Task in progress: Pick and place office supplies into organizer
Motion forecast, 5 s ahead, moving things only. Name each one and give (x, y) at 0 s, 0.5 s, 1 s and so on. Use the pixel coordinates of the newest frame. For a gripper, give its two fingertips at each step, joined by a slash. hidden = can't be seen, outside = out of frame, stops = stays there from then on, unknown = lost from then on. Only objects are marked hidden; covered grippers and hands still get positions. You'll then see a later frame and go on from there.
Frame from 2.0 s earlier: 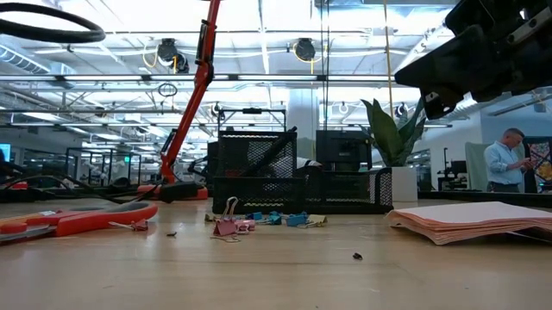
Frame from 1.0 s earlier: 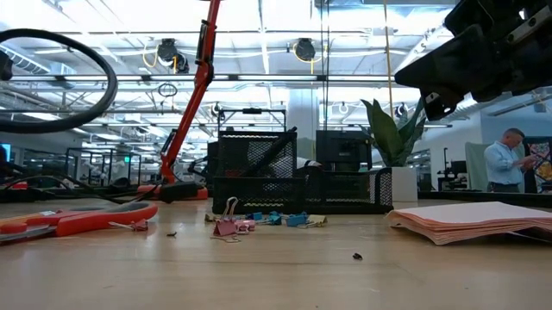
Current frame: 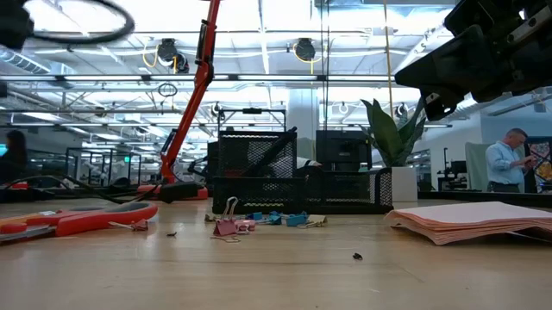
black pen: hidden hidden (234, 12) (246, 38) (254, 75) (274, 121) (266, 138) (265, 138) (265, 142) (266, 148) (267, 153)
robot's left gripper: outside outside outside (262, 41)/(261, 40) (258, 79)/(258, 77) (277, 124)/(277, 123) (267, 141)/(267, 141) (263, 146)/(263, 145) (266, 141)/(266, 140) (267, 141)/(267, 139) (254, 37)/(254, 35)
robot's right gripper: (395, 77)/(394, 77) (395, 77)/(394, 77) (395, 78)/(394, 78) (395, 78)/(394, 78) (394, 78)/(393, 79) (392, 84)/(392, 84) (392, 86)/(392, 87) stops

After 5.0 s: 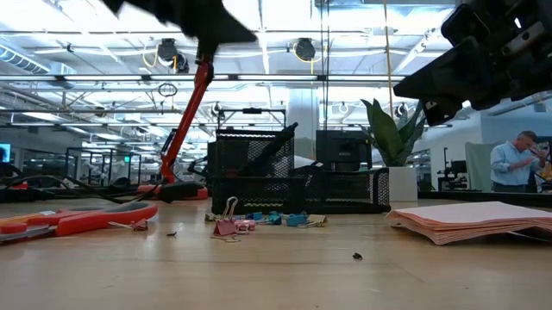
black pen: hidden hidden hidden hidden hidden hidden hidden (17, 132) (175, 31) (275, 36) (263, 95)
red-handled scissors: (69, 223) (69, 223) (69, 223) (69, 223) (69, 223) (69, 223) (69, 223) (102, 224) stops
pink binder clip: (135, 226) (135, 226) (135, 226) (135, 226) (135, 226) (135, 226) (135, 226) (154, 226) stops
yellow pencil: (16, 221) (16, 221) (16, 221) (16, 221) (16, 221) (16, 221) (16, 221) (39, 226) stops
robot's left gripper: (254, 37)/(254, 35) (94, 19)/(93, 19) outside outside outside outside outside (9, 138)/(2, 136) outside (288, 28)/(288, 28) (275, 76)/(275, 75)

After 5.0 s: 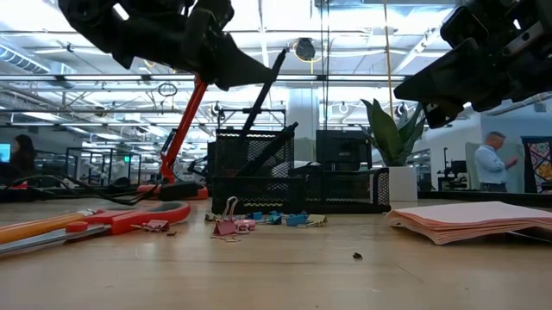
black pen: (263, 95) (268, 135) (260, 148) (259, 149) (258, 149) (255, 152) (252, 154) (251, 155) (251, 155) (251, 155) hidden
robot's left gripper: (275, 76)/(275, 75) (281, 122)/(281, 121) (271, 140)/(271, 140) (265, 150)/(265, 150) (266, 149)/(266, 149) (271, 112)/(270, 110) outside outside (107, 71)/(106, 71) (116, 89)/(116, 89) (118, 86)/(115, 85)
robot's right gripper: (393, 91)/(393, 92) (393, 90)/(392, 90) (393, 92)/(393, 92) (393, 92)/(392, 92) (393, 92)/(392, 92) (393, 92)/(393, 92) (394, 97)/(394, 98) (394, 97)/(394, 97) (380, 74)/(378, 77) (266, 37)/(270, 61) (175, 148)/(199, 165)

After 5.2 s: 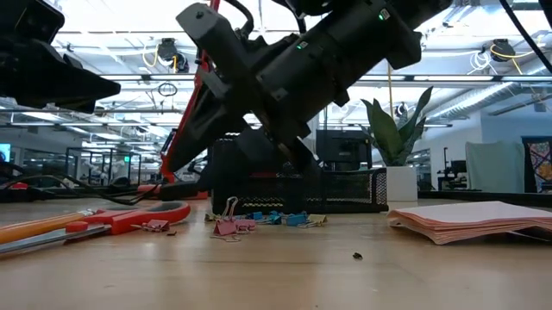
pink binder clip: (154, 226) (154, 226) (154, 226) (154, 226) (154, 226) (154, 226) (167, 233) (179, 239) stops
yellow pencil: (39, 226) (39, 226) (39, 226) (39, 226) (39, 226) (39, 226) (35, 225) (29, 223) stops
robot's left gripper: (117, 86)/(116, 86) (119, 87)/(115, 85) (118, 87)/(114, 85) (79, 115)/(71, 113) (89, 95)/(79, 95) (141, 133)/(102, 142) (168, 186)/(121, 209) (183, 176)/(148, 193) (164, 215)/(125, 230) (134, 238)/(110, 245) (122, 243)/(111, 246)
robot's right gripper: (171, 163)/(197, 180) (174, 167)/(199, 184) (164, 189)/(190, 202) outside (274, 1)/(274, 2) outside outside (312, 9)/(312, 9) stops

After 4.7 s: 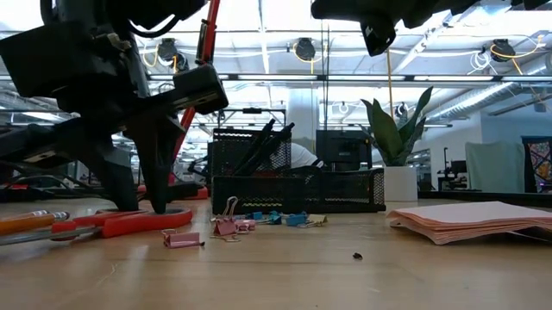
red-handled scissors: (103, 226) (103, 225) (109, 223) (105, 222) (103, 221) (103, 221) (103, 221) (105, 222) (125, 224) (151, 170) (183, 130)
robot's left gripper: (125, 246)/(104, 251) (134, 224)/(127, 226) (147, 214)/(146, 215) (143, 207)/(142, 207) (165, 184)/(135, 195) (168, 192)/(138, 202) (165, 220)/(138, 226) (155, 248)/(131, 249) (181, 225)/(170, 226) (192, 183)/(182, 186) (220, 89)/(212, 95)

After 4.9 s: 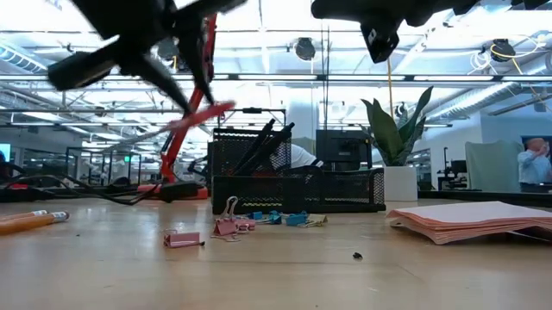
red-handled scissors: (172, 127) (225, 143) (277, 158) (306, 171) (321, 182) (335, 193) (341, 198) stops
teal binder clip: (273, 219) (273, 224) (272, 229) (274, 233) (279, 236) (284, 239) stops
robot's left gripper: (213, 114)/(204, 118) (230, 33)/(224, 40) (236, 30)/(235, 31) (236, 32)/(235, 32) (236, 32)/(235, 32) outside outside (131, 78)/(131, 78) (124, 79)/(122, 79) stops
robot's right gripper: (312, 8)/(312, 8) (286, 4)/(291, 36) (263, 25)/(273, 65) (267, 45)/(279, 75) (267, 44)/(279, 75) (273, 38)/(281, 69) (277, 28)/(283, 58) (288, 59)/(298, 79) (352, 119)/(370, 137) (358, 177)/(385, 188) (356, 207)/(386, 210)

